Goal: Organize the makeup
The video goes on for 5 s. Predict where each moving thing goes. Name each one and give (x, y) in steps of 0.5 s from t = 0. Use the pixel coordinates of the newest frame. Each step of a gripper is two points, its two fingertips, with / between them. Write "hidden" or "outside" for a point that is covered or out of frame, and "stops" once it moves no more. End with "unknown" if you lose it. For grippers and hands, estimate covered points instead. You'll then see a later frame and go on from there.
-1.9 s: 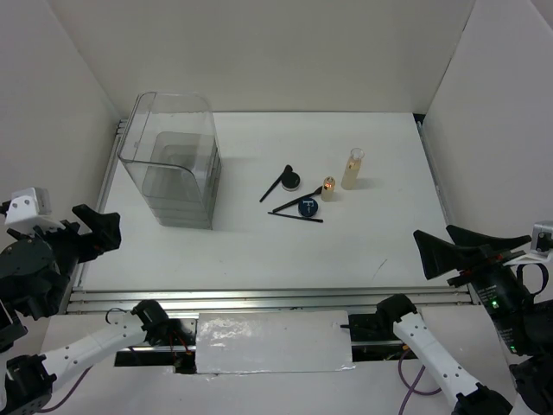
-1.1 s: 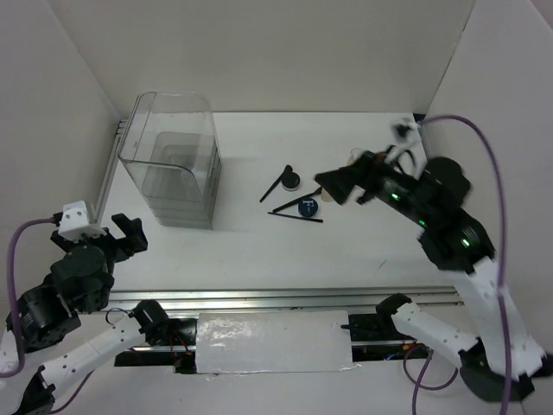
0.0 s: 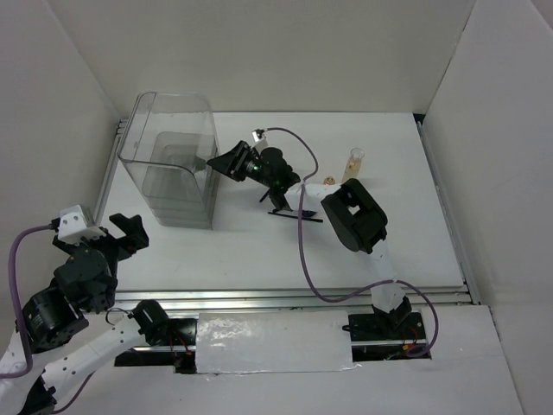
clear plastic makeup organizer with lid: (171, 161) (170, 160) (169, 161) (163, 158) (161, 157) stops
robot's left gripper: (104, 226)/(140, 214) (104, 226)/(140, 214) (105, 225)/(141, 213) (114, 222)/(152, 212) (112, 203)/(149, 195) (126, 191)/(160, 179) (114, 197)/(127, 172) (135, 183)/(149, 155) (159, 173)/(174, 146) (171, 171)/(188, 145) (185, 159)/(202, 135)
robot's right gripper: (209, 161)/(214, 166) (209, 165)/(210, 166) (210, 166)/(210, 166) (212, 150)/(213, 150) (212, 141)/(213, 141) (211, 137)/(211, 137) (211, 136)/(212, 136) (211, 133)/(212, 133) stops

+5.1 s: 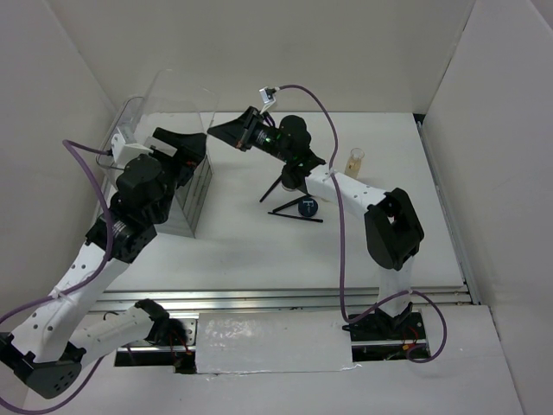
clear plastic makeup organizer with lid: (161, 154) (161, 154) (164, 152) (162, 150) (159, 149) (156, 149) (147, 149) stops
robot's left gripper: (186, 157)/(203, 133) (186, 153)/(203, 130) (178, 136)/(195, 112) (156, 126)/(175, 100) (124, 123)/(140, 94) (98, 126)/(113, 94) (88, 125)/(100, 90) (79, 128)/(89, 93) (89, 125)/(102, 93) (121, 136)/(142, 121) (263, 197)/(293, 205)
robot's right gripper: (209, 130)/(210, 131) (206, 132)/(215, 134) (244, 135)/(253, 135) (255, 156)/(267, 155) (270, 166)/(285, 163) (272, 169)/(289, 166) (275, 171)/(293, 167) (278, 173)/(297, 169) (286, 176)/(308, 174) (323, 162)/(349, 166) (357, 168)/(386, 178)

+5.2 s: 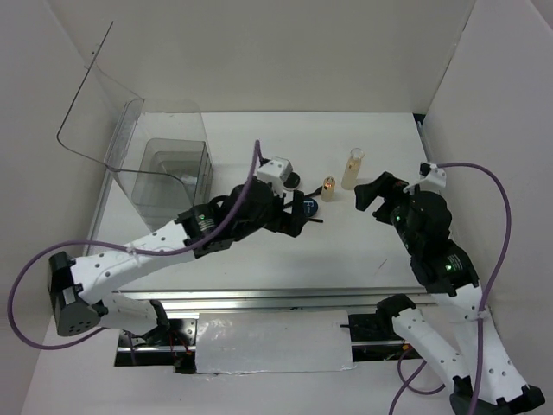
tall cream bottle with clear cap: (353, 169) (353, 169) (353, 169) (353, 169) (353, 169) (357, 163) (321, 105) hidden hidden hidden hidden
robot's left gripper: (277, 205)/(307, 216) (328, 167)/(352, 183) (339, 158)/(360, 173) (344, 161)/(362, 175) (350, 160)/(362, 168) (353, 161)/(365, 170) (338, 93)/(356, 101) (200, 47)/(225, 47) (175, 84)/(196, 83) (155, 126)/(173, 121) (155, 130)/(173, 123)
robot's right gripper: (358, 184)/(386, 195) (398, 198)/(420, 204) (377, 209)/(398, 207) (378, 224)/(396, 214) (377, 229)/(395, 217) (378, 231)/(395, 218) (389, 227)/(409, 214) (390, 222)/(412, 210) (384, 223)/(406, 210) (380, 223)/(403, 210) (379, 224)/(402, 211)

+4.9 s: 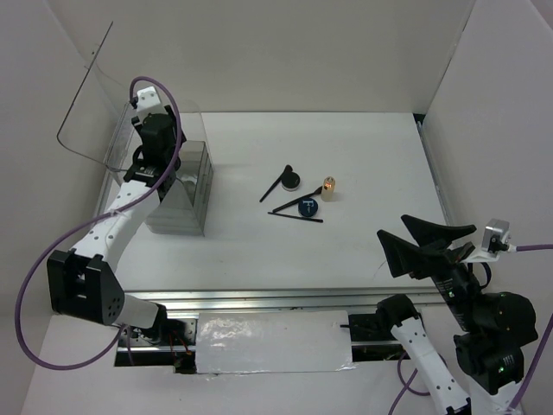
tall cream bottle with clear cap: hidden hidden hidden hidden hidden (183, 135) (181, 137) (179, 137) (183, 121) (174, 106) (168, 99)
robot's left gripper: (154, 129)/(171, 122) (161, 136)/(177, 129) (161, 137)/(178, 130) (172, 124)/(189, 117) (171, 133)/(186, 123) (174, 138)/(187, 127) (176, 131)/(188, 124) (171, 134)/(183, 130) (177, 115)/(190, 110) (169, 94)/(183, 90) (162, 94)/(181, 90)
robot's right gripper: (380, 224)/(402, 211) (378, 224)/(400, 211) (378, 225)/(400, 211) (377, 225)/(400, 211) (375, 229)/(397, 213) (372, 235)/(392, 216) (371, 236)/(390, 217) (370, 236)/(389, 217) (369, 236)/(389, 217) (368, 235)/(387, 216) (367, 230)/(386, 213)

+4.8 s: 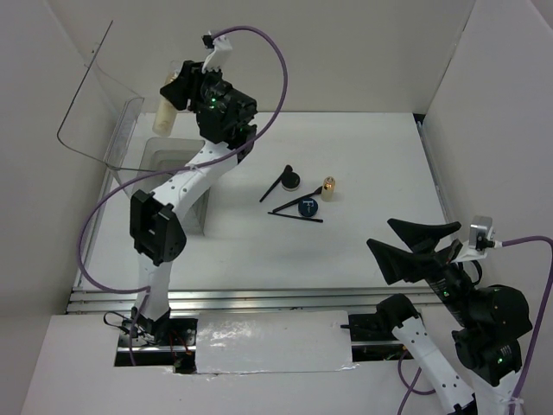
tall cream bottle with clear cap: (168, 99) hidden hidden hidden hidden hidden hidden hidden (176, 151) (179, 150) (181, 150)
robot's left gripper: (161, 91)/(177, 88) (184, 86)/(209, 76) (138, 54)/(168, 43) (200, 110)/(220, 107) (155, 106)/(171, 91) (163, 120)/(177, 106) (165, 136)/(177, 123) (167, 146)/(179, 133) (168, 151)/(180, 139) (168, 150)/(180, 139) (169, 151)/(189, 133)
robot's right gripper: (368, 234)/(388, 215) (364, 226)/(384, 210) (383, 224)/(405, 209) (371, 218)/(394, 206) (361, 219)/(384, 207) (357, 220)/(379, 208) (358, 226)/(379, 211) stops

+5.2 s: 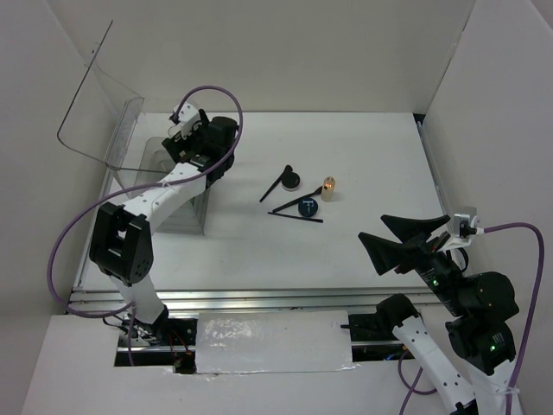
small cream bottle with gold cap: (328, 188) (328, 188) (328, 188) (328, 188) (328, 188) (327, 184) (292, 170) (220, 162) (188, 169) (182, 172) (185, 182)
robot's left gripper: (169, 149)/(191, 129) (165, 124)/(194, 101) (167, 112)/(209, 99) (142, 196)/(181, 193) (137, 215)/(174, 211) (143, 220)/(178, 215) (124, 228)/(159, 215) (119, 231)/(153, 217) stops
robot's right gripper: (360, 228)/(381, 212) (337, 211)/(358, 205) (328, 196)/(357, 202) (320, 181)/(343, 183) (323, 183)/(338, 183) (324, 182)/(335, 182) (296, 154)/(309, 153) (209, 155)/(220, 150) (179, 159)/(190, 153) (181, 172)/(191, 166) (180, 181)/(190, 174)

